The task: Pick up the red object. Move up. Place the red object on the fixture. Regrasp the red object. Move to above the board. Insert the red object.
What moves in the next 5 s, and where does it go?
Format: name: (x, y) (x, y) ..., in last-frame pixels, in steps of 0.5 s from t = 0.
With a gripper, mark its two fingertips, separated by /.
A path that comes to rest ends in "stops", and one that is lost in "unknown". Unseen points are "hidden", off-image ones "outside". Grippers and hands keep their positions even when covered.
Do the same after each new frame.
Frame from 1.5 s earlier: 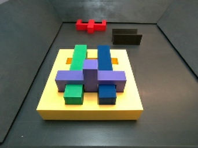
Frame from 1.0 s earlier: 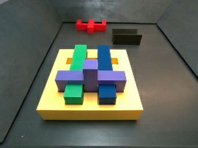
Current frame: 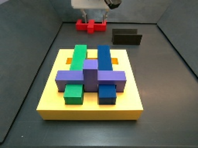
red three-pronged block: (91, 26) (91, 26) (91, 26) (92, 26) (92, 27) (91, 27) (92, 25) (95, 20) (98, 14) (108, 10) (116, 10)
robot gripper: (86, 23)/(103, 23) (87, 26)/(100, 26) (87, 28)/(98, 28) (88, 31)/(95, 31) (88, 31)/(95, 31) (87, 31)/(95, 31) (88, 30)/(95, 30) (90, 24)/(99, 24) (93, 18)/(102, 18) (103, 14)/(112, 14) (111, 14)/(121, 13)

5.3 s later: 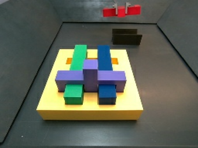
red three-pronged block: (122, 11) (129, 13) (134, 15) (134, 18) (134, 21) (131, 24) (128, 27) (127, 31) stops
robot gripper: (117, 14)/(126, 14) (124, 15)/(135, 15) (130, 16)/(141, 16) (131, 17)/(142, 16) (133, 17)/(143, 17) (130, 20)/(140, 19) (124, 23)/(136, 23) (119, 26)/(139, 25) (119, 25)/(140, 24) (120, 24)/(141, 22) (120, 23)/(142, 21)

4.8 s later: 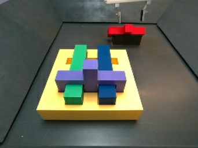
robot gripper: (120, 23)/(142, 21) (120, 22)/(142, 21) (120, 21)/(143, 20) (121, 21)/(143, 21) (120, 25)/(142, 24) (118, 29)/(139, 28) (118, 30)/(139, 30) (119, 30)/(137, 30) (121, 30)/(135, 30) (124, 30)/(133, 30) (123, 30)/(132, 29)

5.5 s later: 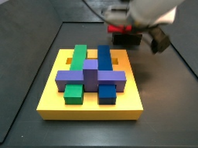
red three-pronged block: (127, 27) (131, 5) hidden hidden hidden (107, 0) (105, 2) (98, 11) (88, 28) (89, 36) (93, 35)
robot gripper: (124, 25)/(134, 25) (128, 1)/(139, 2) outside outside outside outside outside outside (80, 21)/(96, 21) (81, 29)/(97, 29) (85, 28)/(100, 28)

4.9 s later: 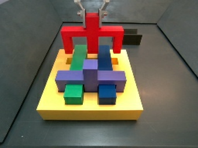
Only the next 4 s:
red three-pronged block: (93, 35) (93, 37) (93, 36) (92, 37) (91, 38) (91, 40) (91, 43) (91, 46) (92, 48)
robot gripper: (84, 28)/(100, 28) (85, 31)/(101, 31) (85, 30)/(101, 30) (85, 30)/(100, 30) (84, 31)/(99, 31) (84, 34)/(99, 34) (84, 37)/(99, 37) (84, 40)/(99, 40) (85, 42)/(100, 43)

